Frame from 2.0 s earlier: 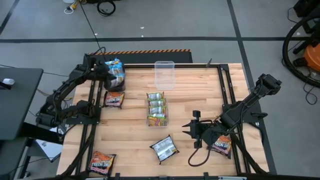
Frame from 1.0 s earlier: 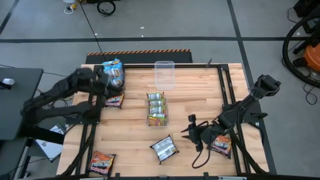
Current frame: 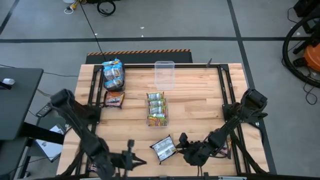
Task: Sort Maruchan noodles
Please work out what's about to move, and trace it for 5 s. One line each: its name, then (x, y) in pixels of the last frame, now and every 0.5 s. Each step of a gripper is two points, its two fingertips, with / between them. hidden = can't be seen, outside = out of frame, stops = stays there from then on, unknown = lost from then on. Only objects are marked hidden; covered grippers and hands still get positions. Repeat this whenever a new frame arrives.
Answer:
black and orange noodle packet with white back label: (165, 149) (165, 149) (165, 149) (167, 149) (171, 148) (175, 147) (178, 141) (173, 102) (167, 80) (165, 80) (165, 84)
robot's left gripper: (147, 163)/(147, 164) (157, 163)/(157, 166) (156, 151)/(155, 156) (159, 151)/(158, 156) (166, 151)/(163, 154) (170, 149)/(169, 151) (176, 152)/(176, 152) (176, 111)/(176, 111) (164, 73)/(164, 73) (165, 77)/(165, 78) (164, 81)/(164, 81)
robot's right gripper: (179, 152)/(176, 148) (182, 154)/(179, 148) (185, 154)/(183, 147) (185, 153)/(183, 146) (184, 152)/(183, 145) (188, 152)/(187, 145) (195, 151)/(194, 143) (198, 150)/(197, 142) (195, 147)/(195, 139) (193, 138)/(193, 131) (193, 131)/(194, 124)

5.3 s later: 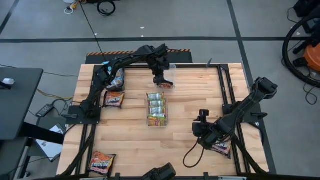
robot's left gripper: (165, 81)/(165, 82) (164, 81)/(164, 81) (164, 84)/(164, 84) (163, 83)/(164, 84) (163, 79)/(163, 81) (165, 100)/(164, 104) (154, 108)/(153, 112) (152, 101)/(151, 106) (150, 99)/(149, 104) stops
robot's right gripper: (194, 128)/(194, 121) (195, 127)/(195, 119) (196, 127)/(196, 119) (196, 129)/(196, 121) (203, 140)/(200, 132) (215, 142)/(211, 135) (213, 144)/(209, 139) (210, 141)/(209, 141) (206, 130)/(206, 129) (211, 140)/(208, 135) (210, 139)/(207, 135)

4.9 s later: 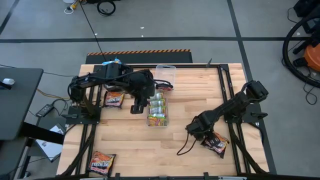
black and orange noodle packet: (215, 143) (216, 144) (213, 142) (198, 123) (173, 87) (167, 77) (166, 73) stops
robot's left gripper: (150, 99)/(149, 103) (150, 97)/(150, 101) (149, 97)/(148, 101) (141, 86)/(141, 90) (135, 73)/(135, 77) (130, 71)/(131, 75) (131, 74)/(131, 79) (131, 77)/(131, 82) (131, 75)/(131, 80) (131, 75)/(131, 80) (119, 88)/(121, 93)
robot's right gripper: (211, 140)/(208, 135) (213, 142)/(209, 137) (210, 141)/(210, 141) (197, 120)/(197, 120) (177, 73)/(177, 73) (168, 68)/(168, 68) (168, 64)/(168, 64) (167, 67)/(167, 67) (168, 65)/(168, 64) (167, 67)/(168, 65) (173, 75)/(174, 72)

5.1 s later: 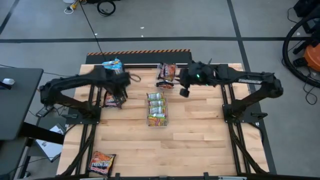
black and orange noodle packet: (114, 100) (114, 100) (113, 99) (112, 98) hidden hidden (165, 80) stops
robot's left gripper: (119, 91)/(121, 96) (121, 101)/(125, 105) (119, 103)/(122, 106) (116, 106)/(116, 107) (125, 91)/(125, 91) (156, 67)/(156, 67) (163, 75)/(163, 75) (161, 75)/(162, 76) (150, 82)/(151, 86) (123, 135)/(125, 139) (121, 161)/(122, 167)
robot's right gripper: (174, 79)/(175, 76) (183, 80)/(184, 78) (184, 79)/(185, 76) (184, 79)/(185, 76) (188, 85)/(189, 82) (196, 91)/(197, 88) (199, 92)/(199, 90) (190, 85)/(191, 83) (183, 79)/(183, 77) (181, 79)/(182, 77) (186, 99)/(187, 97)

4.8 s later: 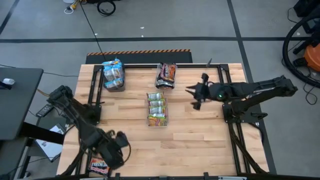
black and orange noodle packet: (102, 163) hidden hidden hidden (101, 161) (101, 159) (106, 154) (129, 134) (149, 106) (163, 75) (169, 65)
robot's left gripper: (121, 150)/(122, 156) (116, 169)/(117, 174) (114, 172)/(115, 173) (111, 167)/(113, 170) (110, 162)/(113, 167) (109, 162)/(111, 166) (114, 160)/(114, 160) (130, 137)/(130, 137) (158, 100)/(158, 100) (165, 61)/(165, 61) (166, 63)/(166, 63)
robot's right gripper: (185, 89)/(185, 87) (187, 113)/(187, 111) (187, 124)/(187, 121) (188, 123)/(188, 120) (188, 123)/(188, 121) (188, 124)/(188, 121) (188, 123)/(188, 120) (192, 125)/(192, 122) (191, 116)/(191, 114) (192, 110)/(193, 107) (193, 109)/(194, 107)

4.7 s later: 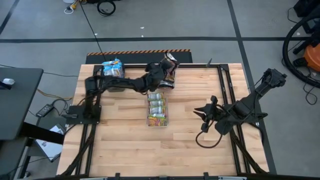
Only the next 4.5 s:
black and orange noodle packet with white back label: (165, 85) (165, 86) (168, 87) (172, 87) stops
black and orange noodle packet: (165, 82) (166, 82) (168, 83) (172, 84) stops
black and orange noodle packet: (169, 63) (169, 67) (171, 69) (174, 70) (173, 70) stops
robot's left gripper: (166, 59)/(167, 59) (167, 63)/(167, 63) (169, 67)/(169, 67) (179, 68)/(180, 66) (176, 67)/(178, 68) (155, 61)/(157, 64) (162, 63)/(163, 66) stops
robot's right gripper: (193, 112)/(194, 109) (193, 103)/(194, 101) (192, 101)/(193, 98) (191, 91)/(194, 86) (184, 77)/(187, 71) (175, 77)/(178, 71) (177, 86)/(179, 80) stops

